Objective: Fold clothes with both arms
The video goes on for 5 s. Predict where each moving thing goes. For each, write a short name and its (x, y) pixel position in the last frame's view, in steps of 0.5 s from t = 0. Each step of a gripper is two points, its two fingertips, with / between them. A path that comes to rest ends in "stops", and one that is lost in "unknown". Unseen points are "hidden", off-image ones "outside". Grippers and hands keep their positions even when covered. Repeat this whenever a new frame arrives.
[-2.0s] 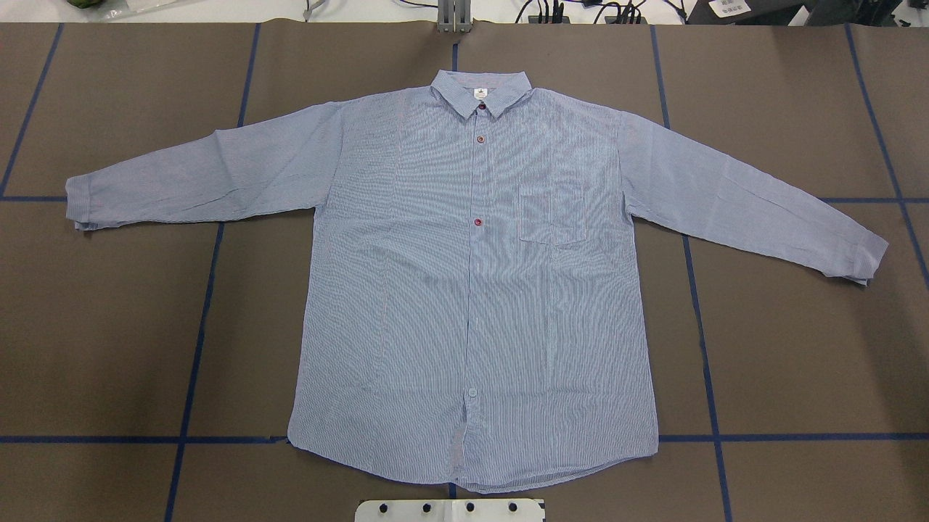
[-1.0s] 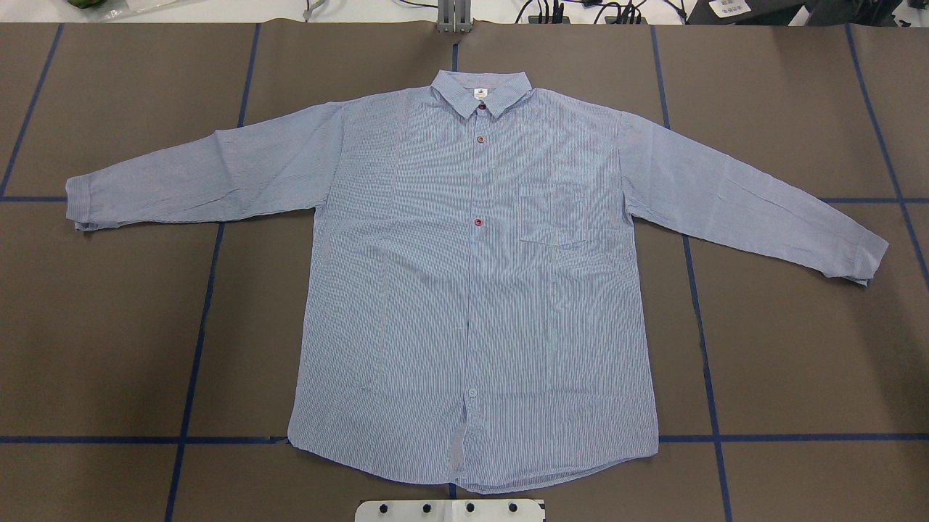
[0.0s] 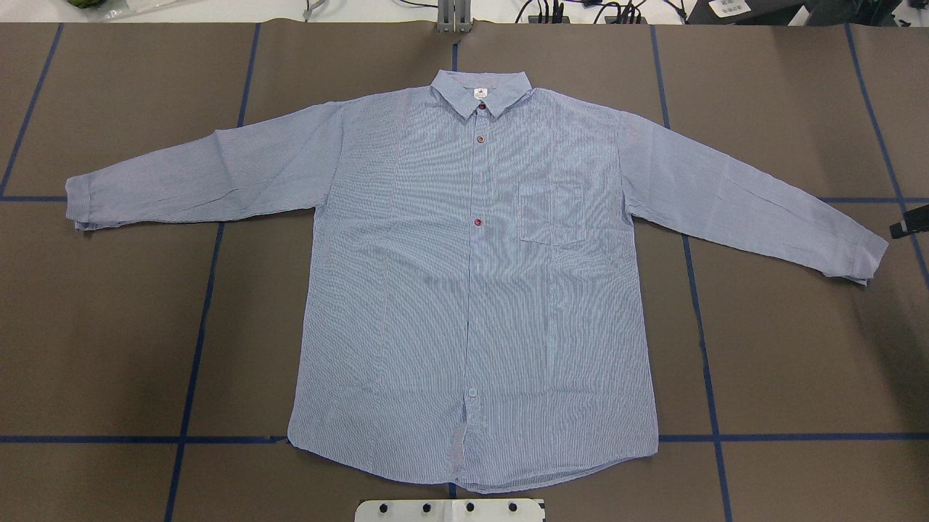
robot's right gripper: (894, 233)/outside (856, 252)/(904, 255) (853, 265)/(901, 267) (857, 271)/(896, 273) (855, 271)/(889, 273) (854, 273)/(884, 275) (858, 276)/(884, 278) (862, 277)/(880, 278) (869, 278)/(875, 279) (870, 272)/(870, 272) (876, 240)/(876, 240)

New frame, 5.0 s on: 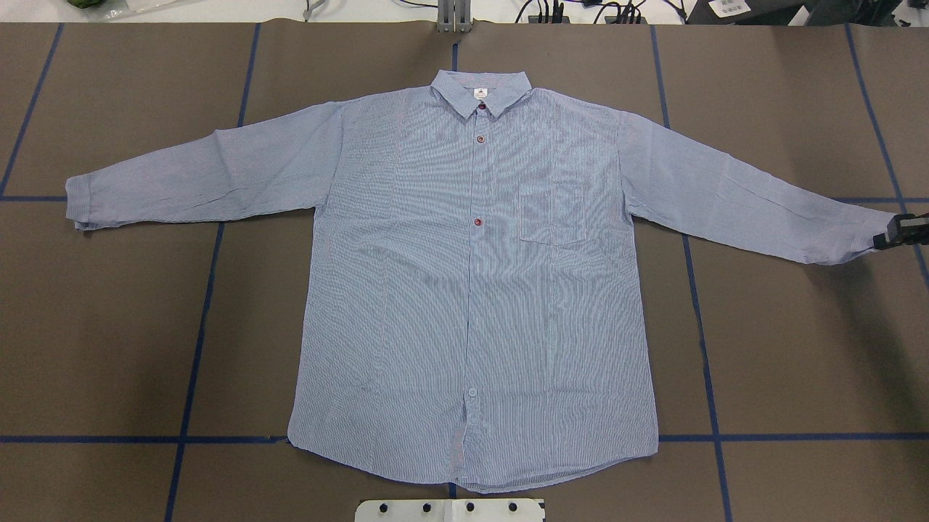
blue striped shirt: (476, 265) (472, 264) (456, 265) (448, 267) (441, 269) stops
robot's left gripper: outside outside outside outside outside outside outside outside outside outside (11, 193)/(57, 184)
robot's right gripper: (876, 243)/(876, 243) (838, 197)/(838, 197) (730, 148)/(730, 148) (592, 115)/(592, 115) (493, 105)/(493, 105) (452, 123)/(452, 123) (412, 154)/(412, 154) (381, 168)/(383, 168) (350, 165)/(386, 162) (357, 154)/(416, 151) (460, 161)/(519, 154)

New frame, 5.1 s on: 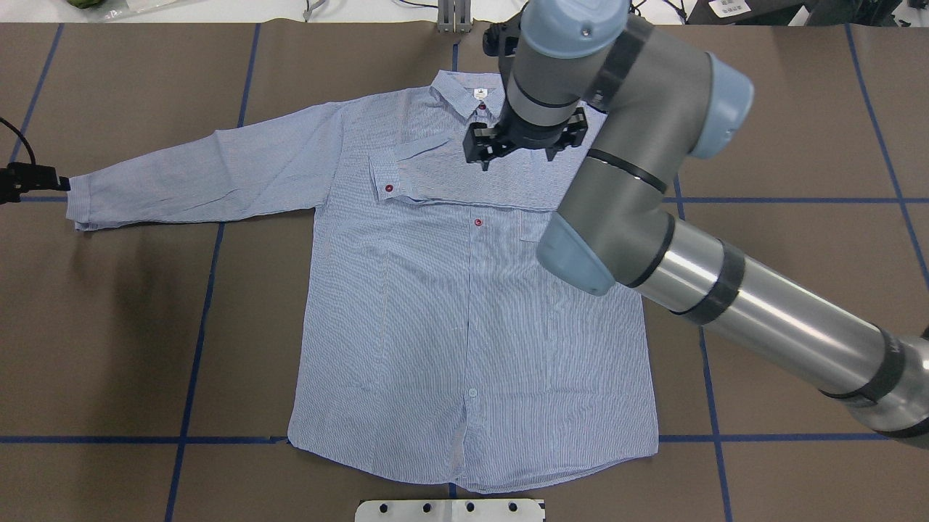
blue striped shirt: (436, 271) (436, 271) (436, 271) (436, 271) (436, 271) (436, 271) (436, 271) (436, 271) (436, 271) (442, 272) (455, 275)
robot's left gripper: (19, 195)/(66, 186) (38, 194)/(80, 185) (43, 196)/(78, 188) (60, 206)/(88, 199) (70, 205)/(88, 201) (69, 205)/(87, 200) (67, 205)/(84, 201) (71, 204)/(78, 202) (75, 199)/(76, 199) (112, 160)/(112, 160) (217, 91)/(217, 91)
robot's right gripper: (485, 165)/(544, 156) (589, 181)/(648, 168) (625, 193)/(685, 178) (629, 196)/(688, 181) (630, 195)/(690, 180) (630, 194)/(689, 180) (629, 195)/(688, 180) (629, 195)/(688, 181) (630, 195)/(689, 180) (658, 201)/(718, 187) (738, 213)/(801, 197)

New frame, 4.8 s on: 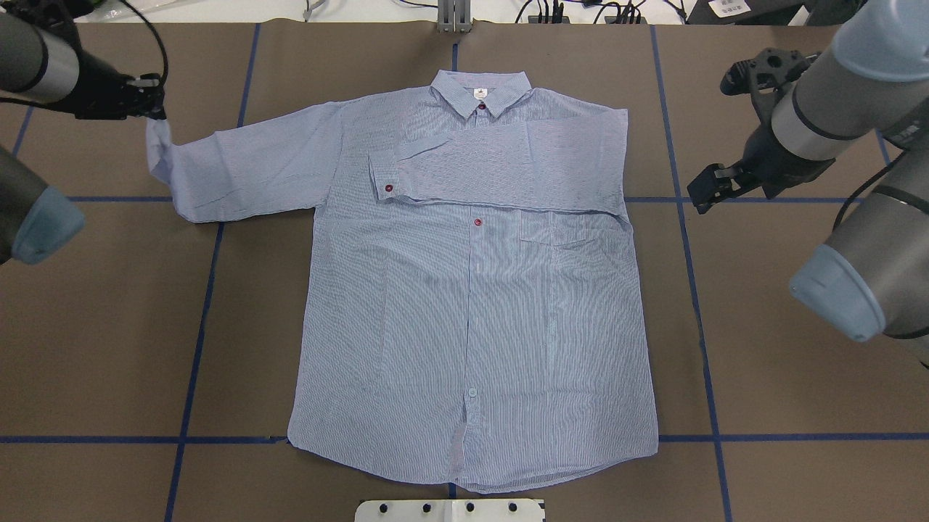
blue striped shirt: (449, 273) (465, 278) (476, 284) stops
robot's left gripper: (168, 112)/(168, 112) (309, 81)/(309, 81) (445, 68)/(446, 68) (482, 78)/(482, 78) (508, 135)/(508, 135) (549, 212)/(550, 211) (553, 239)/(589, 220) (489, 237)/(537, 215) (376, 251)/(430, 240) (315, 275)/(371, 266) (304, 286)/(360, 274)
robot's right gripper: (703, 208)/(766, 194) (801, 219)/(863, 201) (852, 223)/(914, 204) (856, 225)/(918, 207) (857, 226)/(918, 208) (855, 225)/(916, 207) (850, 225)/(911, 208) (813, 220)/(873, 210) (731, 255)/(788, 253) (676, 301)/(733, 302) (636, 357)/(693, 359)

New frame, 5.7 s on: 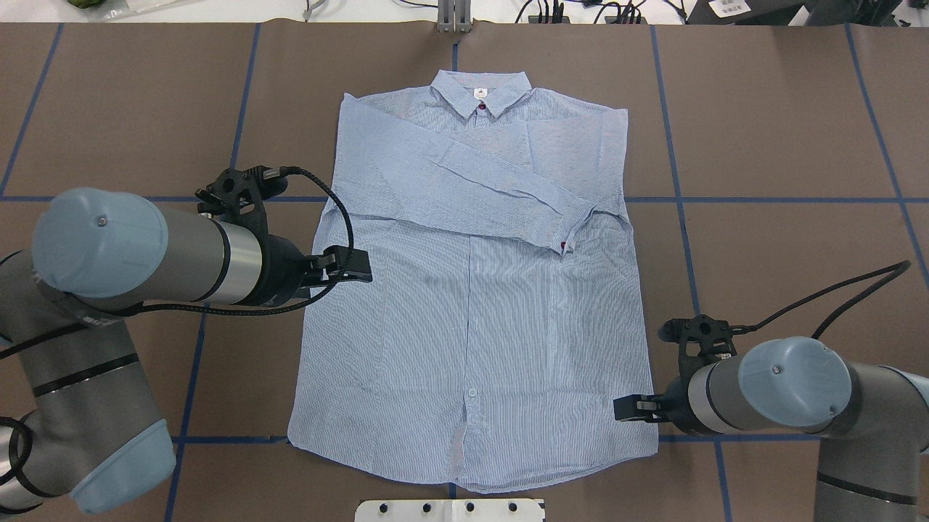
robot's left gripper: (311, 289)/(367, 274) (312, 289)/(368, 275) (312, 289)/(368, 274) (311, 289)/(367, 274) (311, 289)/(367, 274) (308, 290)/(364, 275) (296, 302)/(352, 290) (284, 370)/(340, 361) (280, 406)/(332, 397) (281, 411)/(325, 403) (284, 411)/(321, 405)
robot's right gripper: (623, 413)/(679, 414) (627, 425)/(678, 425) (629, 434)/(671, 434) (638, 436)/(660, 436) (641, 436)/(660, 436) (649, 435)/(649, 435) (640, 431)/(641, 431) (631, 428)/(631, 428) (627, 425)/(628, 425) stops

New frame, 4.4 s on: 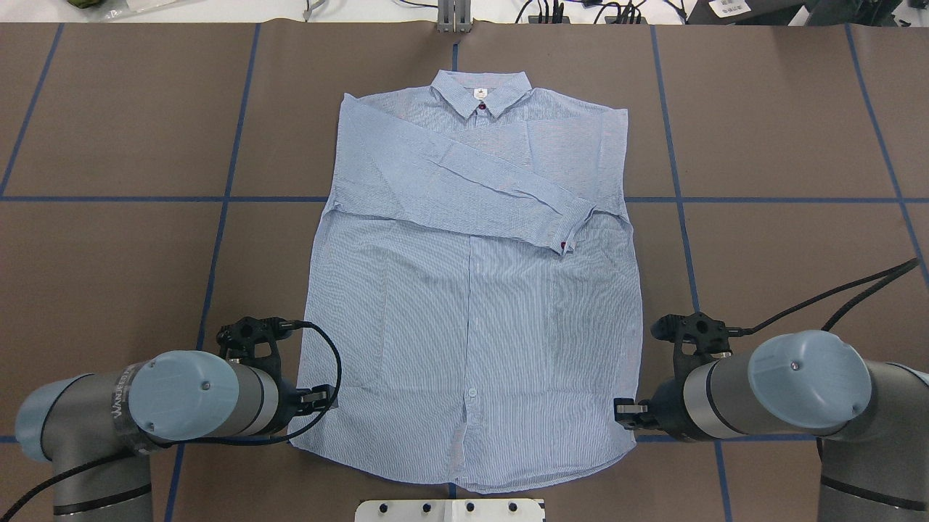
blue striped shirt: (475, 287) (475, 287) (475, 287) (475, 287) (475, 287) (475, 287) (470, 285) (469, 281) (469, 272) (472, 266) (475, 262)
robot's left gripper: (280, 411)/(326, 403) (284, 411)/(323, 405) (285, 410)/(319, 405) (290, 410)/(314, 406) (301, 407)/(305, 407) (303, 402)/(303, 402) (291, 403)/(292, 403) (281, 387)/(282, 387) (277, 371)/(278, 371) (278, 364)/(278, 364) (294, 372)/(295, 372)
robot's right gripper: (627, 421)/(628, 422) (628, 419)/(628, 419) (628, 418)/(628, 418) (629, 417)/(629, 417) (629, 415)/(629, 415) (632, 410)/(632, 410) (639, 399)/(640, 399) (651, 384)/(651, 384) (655, 377)/(656, 377) (659, 367)/(660, 367) (667, 352)/(667, 352)

